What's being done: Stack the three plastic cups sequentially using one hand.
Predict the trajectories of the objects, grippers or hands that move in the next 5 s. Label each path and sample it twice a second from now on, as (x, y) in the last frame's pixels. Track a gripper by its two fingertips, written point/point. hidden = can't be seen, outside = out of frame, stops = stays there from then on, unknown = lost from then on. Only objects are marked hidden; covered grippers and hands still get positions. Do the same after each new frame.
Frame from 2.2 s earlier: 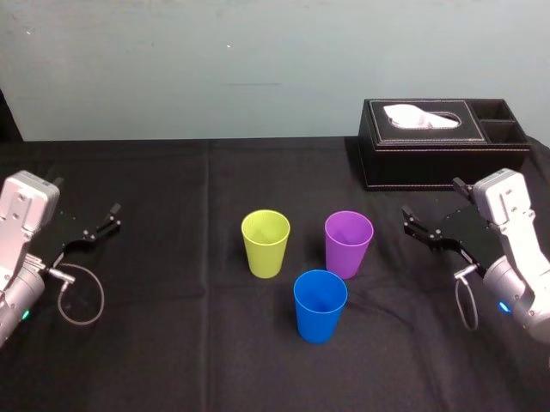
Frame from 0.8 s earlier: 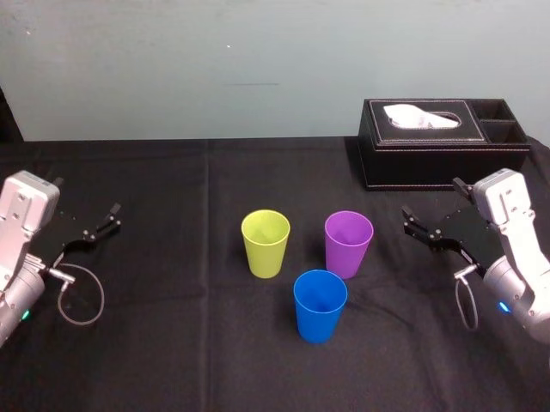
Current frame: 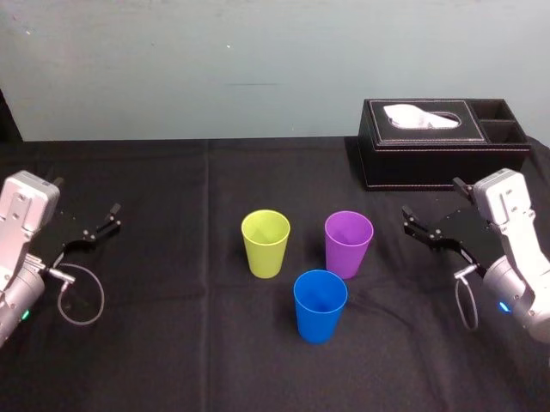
robot's right gripper: (403, 204)/(450, 179) (404, 200)/(451, 174) (421, 197)/(468, 168) (410, 236)/(452, 200) (397, 285)/(433, 245) (377, 319)/(409, 277) (351, 327)/(383, 284) (335, 330)/(367, 288) (324, 328)/(355, 286) (316, 327)/(347, 286) (305, 325)/(336, 286)

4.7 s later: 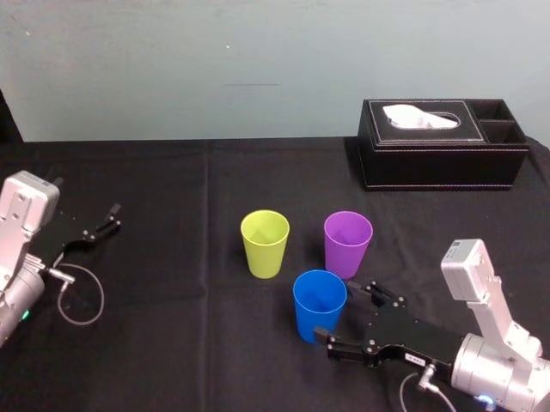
blue plastic cup: (320, 306) (320, 306) (320, 306) (318, 306) (316, 307) (316, 307) (316, 255) (316, 203) (295, 171) (277, 180) (267, 188)
robot's right gripper: (311, 327)/(342, 286) (302, 323)/(334, 284) (294, 317)/(326, 278) (296, 314)/(324, 280) (298, 310)/(322, 283) (298, 310)/(322, 283) (309, 287)/(334, 258) (307, 203)/(336, 174) (274, 170)/(303, 145) (254, 179)/(283, 155) (246, 187)/(274, 164)

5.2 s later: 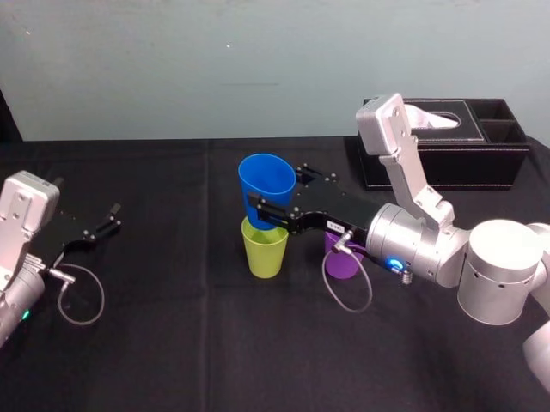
blue plastic cup: (266, 191) (265, 197) (266, 201) (265, 207) (264, 213) (265, 217) (266, 238) stops
robot's right gripper: (246, 190)/(274, 167) (245, 196)/(273, 173) (247, 199)/(275, 177) (246, 205)/(273, 184) (244, 210)/(271, 188) (242, 212)/(274, 186) (240, 214)/(277, 184) (247, 204)/(285, 174) (294, 197)/(334, 167) (336, 214)/(376, 185) (346, 253)/(385, 226)

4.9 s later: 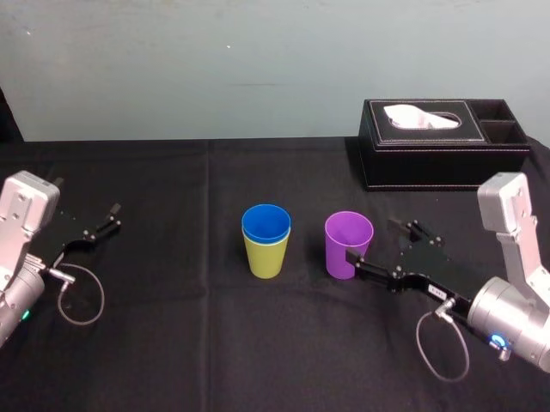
purple plastic cup: (347, 244) (347, 244) (347, 244) (347, 244) (347, 244) (347, 244) (344, 245) (344, 244) (345, 241) (352, 221) (346, 189)
robot's right gripper: (345, 247)/(384, 220) (345, 266)/(383, 241) (341, 268)/(380, 244) (333, 260)/(371, 237) (326, 252)/(364, 229) (320, 249)/(358, 226) (323, 247)/(356, 227) (326, 245)/(353, 228) (326, 245)/(353, 228) (335, 223)/(364, 206) (329, 187)/(358, 168)

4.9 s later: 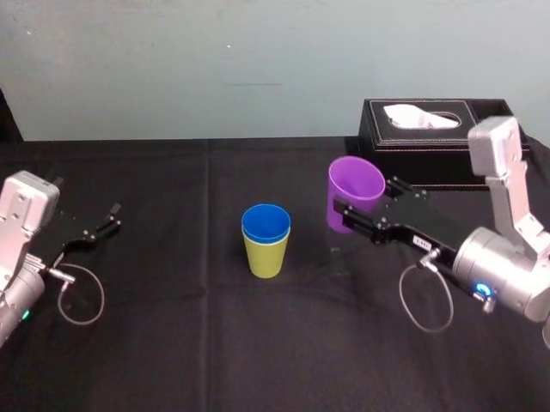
purple plastic cup: (353, 193) (318, 173) (294, 177) (280, 185) (272, 189) (268, 193) (267, 199) (266, 204) (266, 206) (266, 215) (266, 232)
robot's right gripper: (334, 195)/(363, 176) (298, 175)/(327, 154) (273, 178)/(302, 157) (261, 187)/(289, 166) (253, 191)/(281, 169) (248, 195)/(277, 173) (248, 202)/(276, 180) (247, 207)/(275, 186) (247, 208)/(275, 187) (245, 209)/(278, 184) (243, 211)/(281, 182)

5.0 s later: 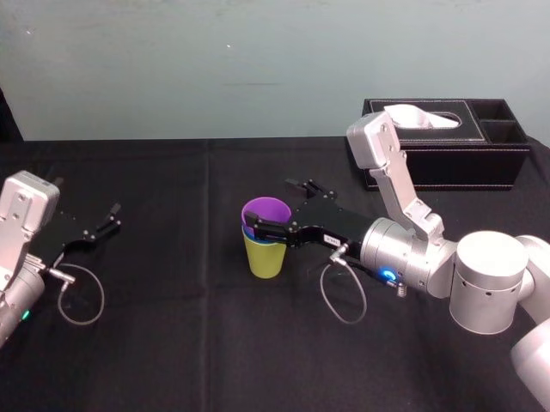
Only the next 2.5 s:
robot's right gripper: (243, 211)/(281, 182) (246, 205)/(285, 177) (297, 183)/(339, 158) (352, 184)/(397, 161) (370, 193)/(415, 171) (368, 191)/(413, 170)

